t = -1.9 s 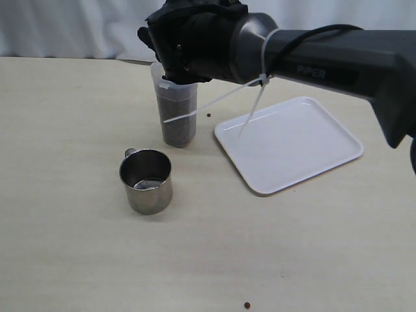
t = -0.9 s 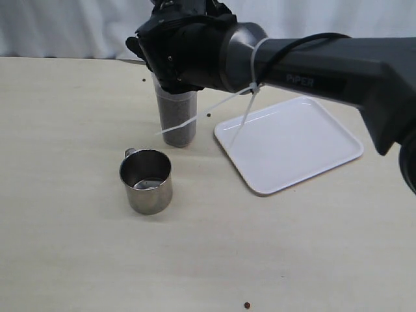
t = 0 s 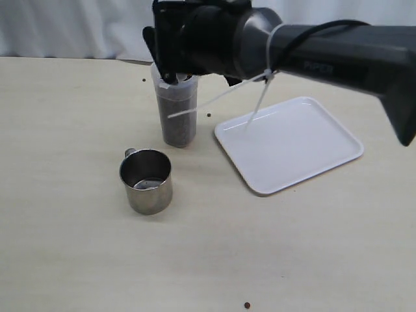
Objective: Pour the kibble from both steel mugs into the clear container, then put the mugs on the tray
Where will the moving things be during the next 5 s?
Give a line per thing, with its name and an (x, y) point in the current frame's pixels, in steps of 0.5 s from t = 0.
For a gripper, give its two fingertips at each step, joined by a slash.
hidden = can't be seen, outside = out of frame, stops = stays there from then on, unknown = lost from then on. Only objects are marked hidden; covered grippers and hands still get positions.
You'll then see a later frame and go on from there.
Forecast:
steel mug: hidden (315, 41) (336, 72) (339, 102) (337, 130) (333, 117) (328, 107) (319, 110) stops
robot's right gripper: (232, 40)/(217, 2) (292, 52)/(311, 12) (324, 90)/(361, 67) (323, 133)/(356, 120) (314, 141)/(344, 130) (311, 120)/(340, 109) (310, 114)/(338, 103) (299, 117)/(325, 108) (298, 118)/(327, 111) (307, 124)/(339, 117) (322, 158)/(359, 149)

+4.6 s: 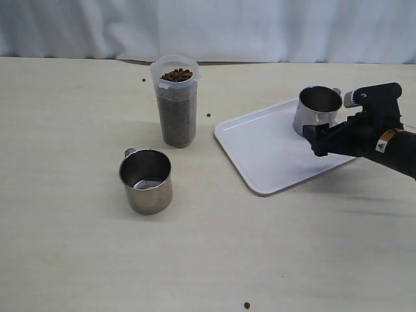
robot's right gripper: (310, 128)/(342, 121) (325, 162)/(362, 154) (332, 173)/(371, 166) (342, 170)/(381, 170) (379, 152)/(382, 152) outside outside outside outside outside outside

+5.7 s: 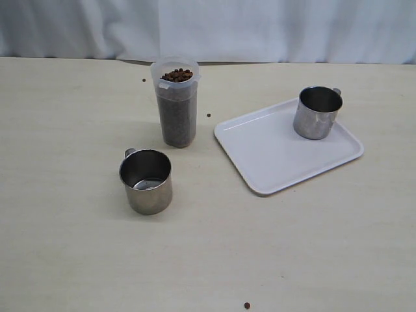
steel mug: (146, 181) (146, 181) (146, 181) (146, 181) (146, 181) (146, 181) (146, 181) (148, 179) (152, 179) (198, 136) (237, 141)
robot's left gripper: outside outside (52, 202)/(52, 202) (83, 197)/(83, 197) (100, 188)/(100, 188) (112, 189)/(120, 203) (134, 166)/(147, 199) (141, 163)/(154, 190) (148, 162)/(158, 191) (193, 117)/(204, 149) (261, 120)/(273, 152)

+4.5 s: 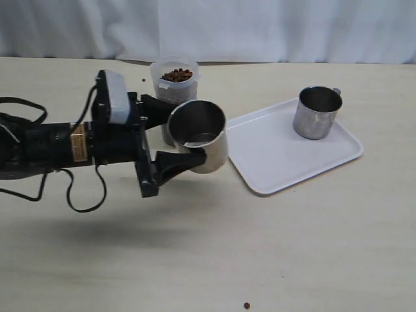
steel mug: (198, 136) (237, 141) (277, 146) (285, 148) (284, 147) (292, 147) (296, 147) (291, 145) stops
robot's left gripper: (193, 117)/(204, 149) (261, 120)/(273, 152) (279, 130)/(292, 158) (279, 134)/(294, 160) (278, 133)/(294, 157) (288, 126)/(307, 152) (292, 127)/(310, 156) (296, 111)/(314, 142) (313, 131)/(313, 132) (105, 58)/(105, 58) outside

